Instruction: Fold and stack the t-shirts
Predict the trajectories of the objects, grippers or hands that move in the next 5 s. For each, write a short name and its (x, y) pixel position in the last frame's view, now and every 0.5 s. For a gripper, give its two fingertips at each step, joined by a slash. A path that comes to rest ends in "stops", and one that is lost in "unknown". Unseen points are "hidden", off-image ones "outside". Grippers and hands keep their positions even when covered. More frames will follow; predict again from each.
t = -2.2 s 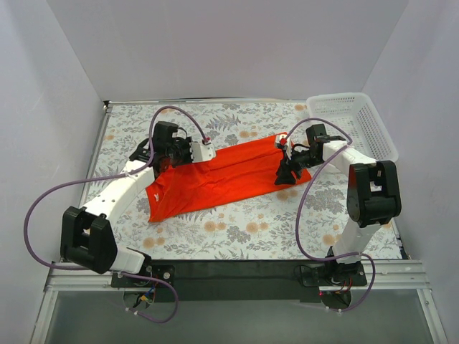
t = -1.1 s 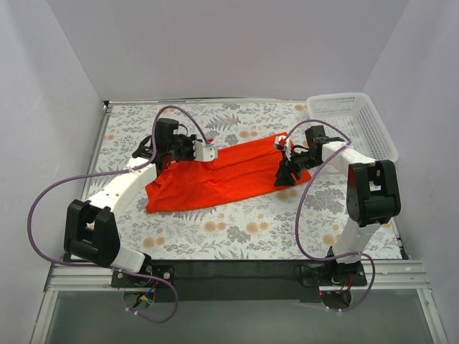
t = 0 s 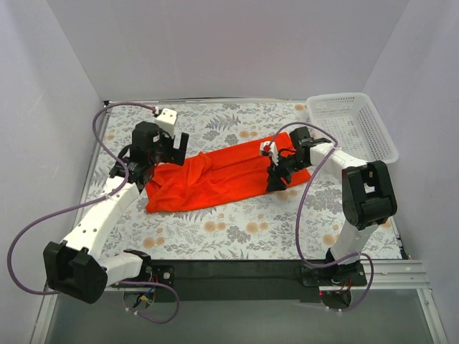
robot's left gripper: (167, 153)/(188, 146) (167, 188)/(182, 175) (164, 183)/(176, 171) (162, 181)/(174, 170) (163, 181)/(174, 170) (163, 181)/(174, 170) (164, 181)/(175, 170) (165, 182)/(177, 172) (172, 183)/(179, 170) (172, 199)/(171, 194) (157, 205)/(156, 199)
robot's right gripper: (266, 190)/(267, 182) (235, 172)/(237, 167) (208, 167)/(212, 164) (206, 168)/(212, 165) (208, 167)/(213, 164) (209, 165)/(209, 165) (213, 162)/(213, 162) (222, 167)/(224, 165) (220, 169)/(221, 166) (209, 180)/(210, 178) (216, 174)/(218, 172)

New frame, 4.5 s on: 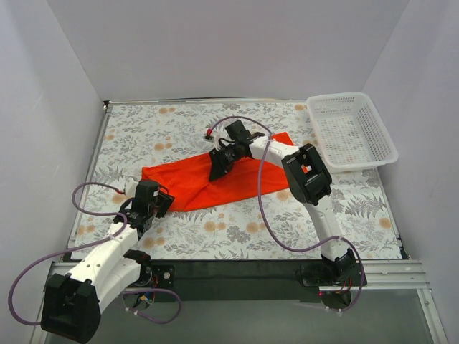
red t-shirt: (225, 175) (225, 175) (225, 175) (225, 175) (225, 175) (199, 178) (199, 178) (199, 178) (215, 183) (231, 187) (232, 188)
robot's left gripper: (170, 198)/(170, 194) (157, 205)/(155, 199) (153, 197)/(145, 176) (159, 218)/(155, 204) (150, 207)/(150, 207) (121, 184)/(120, 182) (122, 171)/(116, 150) (137, 178)/(135, 157) (142, 178)/(140, 157) (156, 183)/(152, 164) (158, 175)/(156, 165)
robot's right gripper: (209, 179)/(211, 177) (216, 174)/(218, 172) (249, 156)/(252, 148) (264, 172)/(267, 164) (269, 168)/(272, 160) (270, 168)/(272, 160) (267, 161)/(271, 152) (267, 161)/(271, 154) (274, 167)/(274, 167) (304, 194)/(309, 188) (294, 174)/(302, 164)

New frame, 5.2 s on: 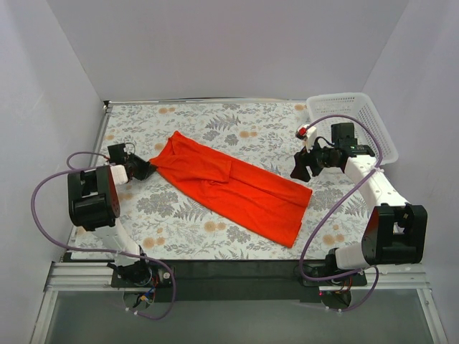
red t-shirt: (232, 188) (206, 173) (206, 173) (206, 173) (206, 173) (204, 177) (200, 183) (200, 183) (202, 182) (215, 178) (229, 174)
robot's left gripper: (156, 165)/(156, 165) (144, 134)/(144, 131) (144, 136)/(144, 121) (221, 226)/(229, 215) (223, 234)/(228, 225) (214, 236)/(214, 236) (196, 231)/(201, 212) (176, 204)/(180, 185) (173, 201)/(176, 183) (176, 200)/(179, 181) (179, 204)/(183, 185)
robot's right gripper: (291, 174)/(299, 165) (289, 173)/(297, 164) (274, 187)/(276, 173) (273, 184)/(275, 172) (277, 188)/(281, 176) (279, 187)/(283, 175) (249, 177)/(253, 167) (207, 148)/(217, 144) (205, 147)/(211, 146) (207, 150)/(207, 150) (241, 147)/(241, 147)

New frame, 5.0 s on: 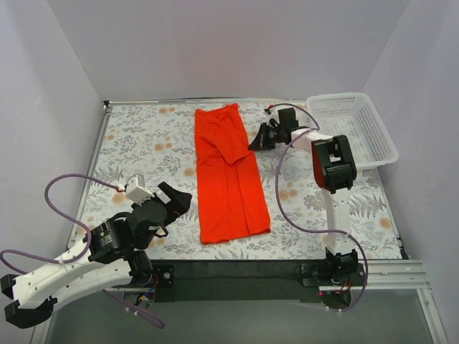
red t-shirt: (229, 174) (236, 174) (238, 173) (238, 173) (238, 173) (238, 173) (238, 169) (238, 161) (238, 154) (238, 150) (238, 149)
robot's left gripper: (180, 205)/(185, 186) (206, 207)/(228, 202) (212, 232)/(222, 248) (211, 242)/(215, 255) (215, 240)/(216, 244) (214, 243)/(214, 243) (216, 247)/(216, 247) (226, 206)/(226, 206) (224, 172)/(224, 172) (224, 161)/(224, 161) (223, 154)/(223, 154)
robot's right gripper: (248, 148)/(248, 148) (261, 147)/(270, 147) (273, 206)/(273, 181) (269, 242)/(261, 223) (267, 241)/(260, 223) (266, 244)/(260, 231) (261, 234)/(261, 234) (260, 191)/(260, 191) (259, 163)/(259, 163) (256, 149)/(256, 149) (257, 147)/(257, 147)

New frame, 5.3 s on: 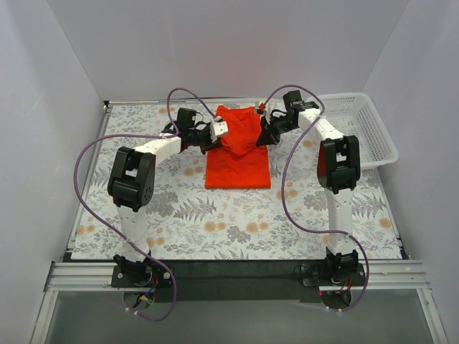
red t-shirt: (238, 148) (238, 148) (238, 148) (238, 148) (238, 148) (238, 148) (237, 169) (240, 192) (237, 193) (237, 178) (239, 174)
robot's left gripper: (223, 152)/(223, 152) (222, 147)/(225, 150) (210, 128)/(225, 131) (208, 205)/(219, 215) (212, 189)/(221, 200) (214, 188)/(217, 192) (221, 215)/(221, 215) (226, 223)/(226, 223) (213, 205)/(213, 205) (213, 172)/(213, 172) (215, 167)/(215, 167)
robot's right gripper: (256, 144)/(256, 144) (257, 145)/(259, 139) (264, 145)/(269, 135) (263, 193)/(261, 180) (264, 192)/(263, 179) (263, 189)/(263, 180) (269, 193)/(269, 193) (277, 199)/(277, 199) (264, 182)/(264, 182) (257, 153)/(257, 153) (259, 149)/(259, 149)

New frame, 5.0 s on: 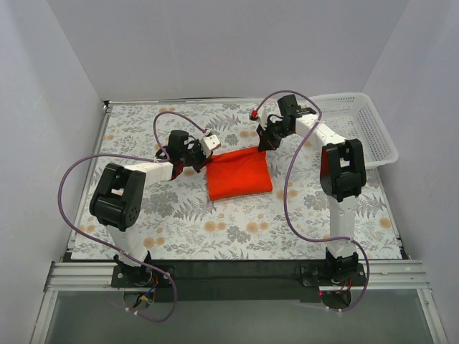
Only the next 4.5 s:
robot's left gripper: (215, 166)/(215, 166) (217, 157)/(217, 157) (206, 145)/(221, 147) (213, 137)/(224, 131) (223, 161)/(230, 150) (218, 153)/(225, 141) (236, 162)/(241, 150) (240, 184)/(245, 172) (233, 171)/(241, 158) (209, 192)/(216, 176)
robot's right gripper: (259, 149)/(259, 149) (260, 151)/(260, 151) (263, 145)/(268, 141) (248, 158)/(248, 156) (244, 183)/(244, 183) (249, 180)/(249, 179) (251, 151)/(252, 150) (257, 147)/(258, 147) (265, 141)/(268, 140) (281, 169)/(287, 158)

